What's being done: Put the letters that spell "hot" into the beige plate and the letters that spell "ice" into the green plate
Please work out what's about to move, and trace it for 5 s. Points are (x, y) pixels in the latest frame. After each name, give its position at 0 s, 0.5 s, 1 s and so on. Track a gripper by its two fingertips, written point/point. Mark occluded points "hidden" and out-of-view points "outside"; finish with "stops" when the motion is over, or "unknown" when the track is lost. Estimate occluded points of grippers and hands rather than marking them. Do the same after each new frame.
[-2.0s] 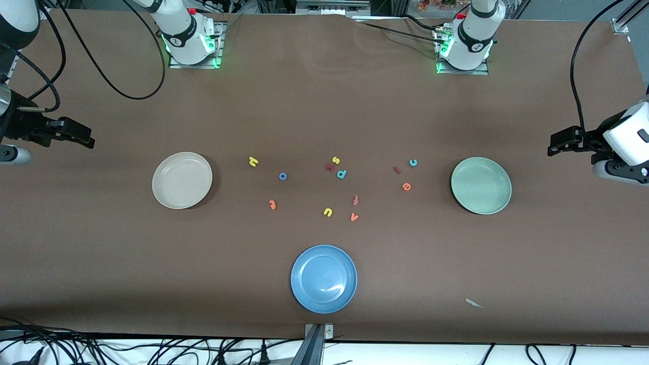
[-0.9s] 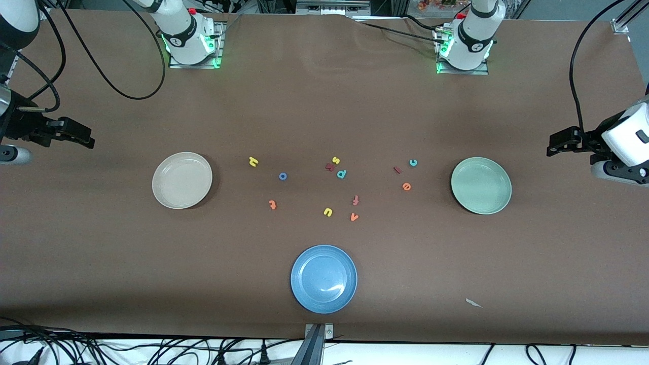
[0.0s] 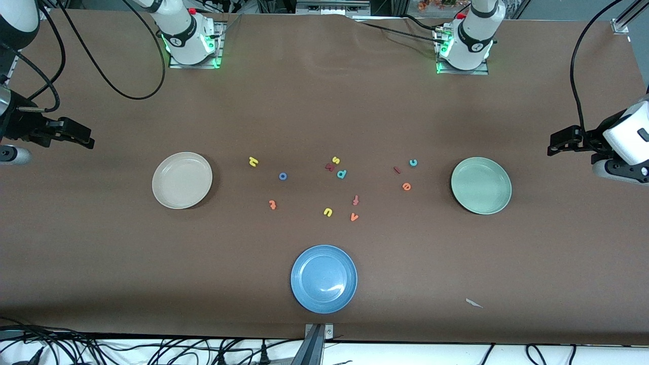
robot's left gripper: (550, 151)/(590, 158) (549, 151)/(589, 158) (547, 152)/(587, 158) (537, 152)/(574, 158) (535, 152)/(572, 158) (516, 152)/(553, 156) (463, 158)/(496, 158) (434, 160)/(462, 155) (416, 166)/(438, 157) (407, 172)/(428, 163) (404, 164)/(425, 157)
robot's right gripper: (51, 144)/(91, 145) (51, 144)/(91, 146) (51, 144)/(91, 146) (51, 144)/(91, 146) (59, 145)/(98, 145) (84, 150)/(122, 149) (122, 165)/(159, 160) (165, 181)/(198, 176) (208, 173)/(237, 169) (225, 169)/(252, 165) (234, 166)/(260, 161)

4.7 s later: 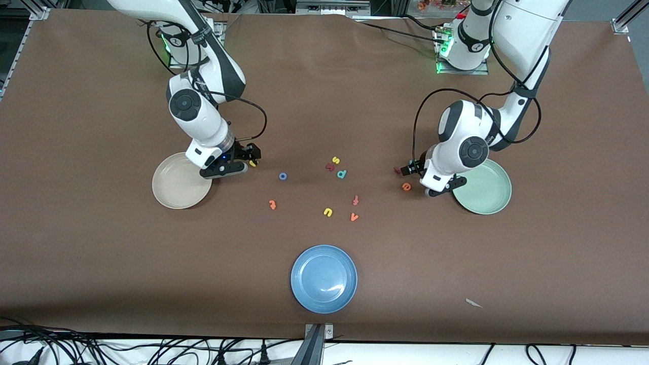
yellow letter h: (253, 161) (253, 161) hidden hidden hidden hidden hidden hidden (182, 181) (182, 181) hidden
teal letter c: (413, 162) hidden hidden hidden hidden hidden hidden hidden (474, 169) hidden hidden
robot's left gripper: (405, 170)/(426, 161) (404, 163)/(424, 157) (405, 166)/(422, 160) (407, 163)/(419, 160) (410, 162)/(416, 160) (422, 160)/(430, 158) (472, 163)/(480, 163) (474, 165)/(481, 164) (470, 169)/(486, 167) (445, 181)/(470, 170) (403, 177)/(424, 163)
robot's right gripper: (228, 167)/(255, 163) (236, 166)/(261, 161) (243, 166)/(267, 160) (246, 165)/(270, 159) (250, 164)/(267, 160) (253, 164)/(261, 162) (246, 164)/(255, 162) (192, 173)/(201, 170) (171, 177)/(181, 172) (163, 178)/(188, 168) (195, 183)/(220, 174)

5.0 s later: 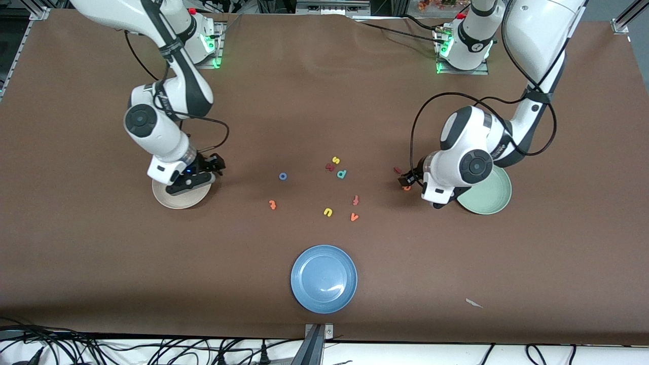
orange letter t: (272, 204) (272, 204) hidden hidden hidden hidden hidden hidden hidden hidden (195, 168)
robot's left gripper: (403, 177)/(424, 163) (392, 178)/(409, 164) (388, 172)/(401, 160) (389, 174)/(400, 162) (391, 173)/(396, 167) (394, 171)/(396, 169) (433, 166)/(435, 165) (467, 168)/(470, 167) (464, 173)/(478, 168) (448, 182)/(467, 171) (418, 185)/(433, 174)
robot's right gripper: (195, 182)/(220, 174) (233, 194)/(258, 186) (256, 202)/(279, 195) (260, 206)/(282, 200) (267, 208)/(281, 203) (270, 209)/(275, 207) (237, 199)/(242, 197) (186, 176)/(192, 174) (182, 168)/(193, 164) (185, 167)/(212, 160) (236, 162)/(263, 159)

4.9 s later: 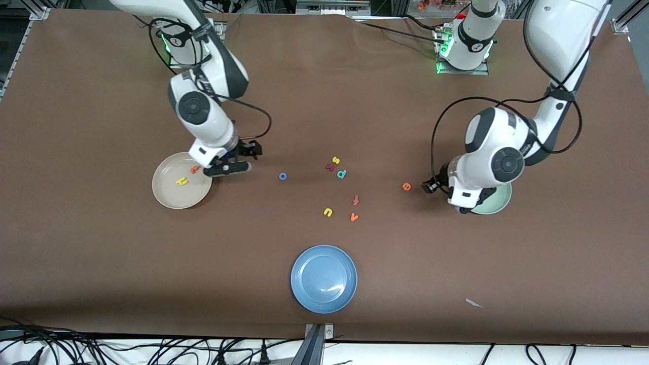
blue letter o: (283, 176) (283, 176) hidden hidden hidden hidden hidden (189, 185) stops
orange letter e: (407, 187) (407, 187) hidden hidden hidden hidden hidden hidden hidden (472, 188) (472, 188)
robot's left gripper: (424, 184)/(439, 173) (404, 192)/(420, 180) (397, 194)/(412, 183) (398, 190)/(413, 180) (399, 189)/(411, 180) (401, 187)/(409, 182) (402, 187)/(408, 183) (427, 186)/(434, 182) (464, 183)/(471, 180) (474, 181)/(483, 178) (470, 185)/(495, 177)
robot's right gripper: (229, 161)/(256, 158) (263, 169)/(288, 166) (272, 171)/(295, 169) (270, 177)/(291, 174) (277, 177)/(287, 176) (278, 179)/(285, 178) (226, 188)/(234, 186) (178, 177)/(189, 174) (169, 179)/(196, 170) (143, 174)/(177, 170) (103, 157)/(141, 152)

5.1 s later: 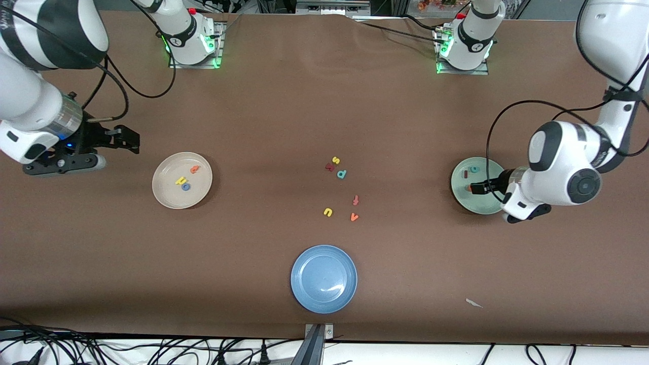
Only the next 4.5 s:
robot's left gripper: (473, 185)/(498, 177) (510, 172)/(542, 163) (539, 162)/(577, 157) (543, 159)/(582, 155) (547, 154)/(586, 152) (552, 145)/(591, 144) (552, 147)/(592, 147) (549, 146)/(588, 147) (543, 146)/(582, 147) (550, 148)/(591, 148)
robot's right gripper: (98, 155)/(137, 151) (93, 151)/(131, 146) (81, 143)/(120, 139) (55, 143)/(96, 141) stops

